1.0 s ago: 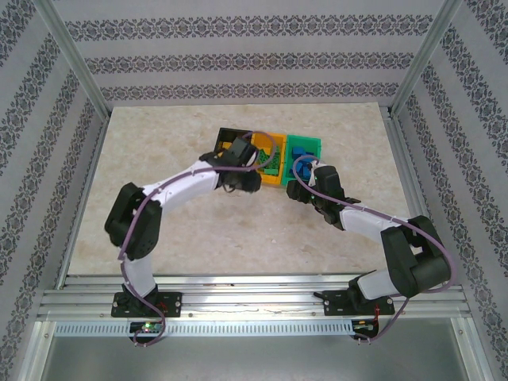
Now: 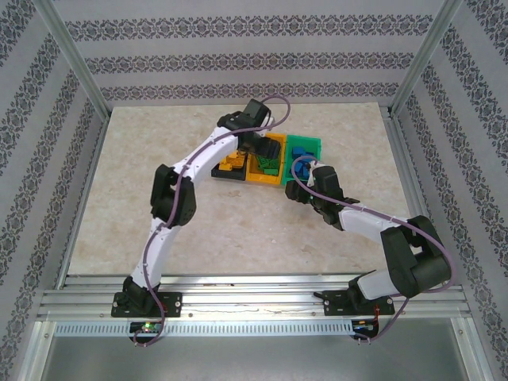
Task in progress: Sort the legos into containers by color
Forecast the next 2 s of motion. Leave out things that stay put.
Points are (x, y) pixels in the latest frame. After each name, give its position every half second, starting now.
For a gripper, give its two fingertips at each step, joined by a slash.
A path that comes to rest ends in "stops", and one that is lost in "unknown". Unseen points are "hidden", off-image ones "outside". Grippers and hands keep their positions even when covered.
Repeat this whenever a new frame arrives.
robot's left gripper: (254, 148)/(272, 153) (213, 163)/(231, 166) (150, 187)/(178, 182) (140, 185)/(169, 181) (146, 182)/(174, 180)
robot's right gripper: (289, 185)/(304, 186) (292, 179)/(308, 180) (336, 168)/(362, 175) (341, 179)/(369, 184) (332, 174)/(359, 176)

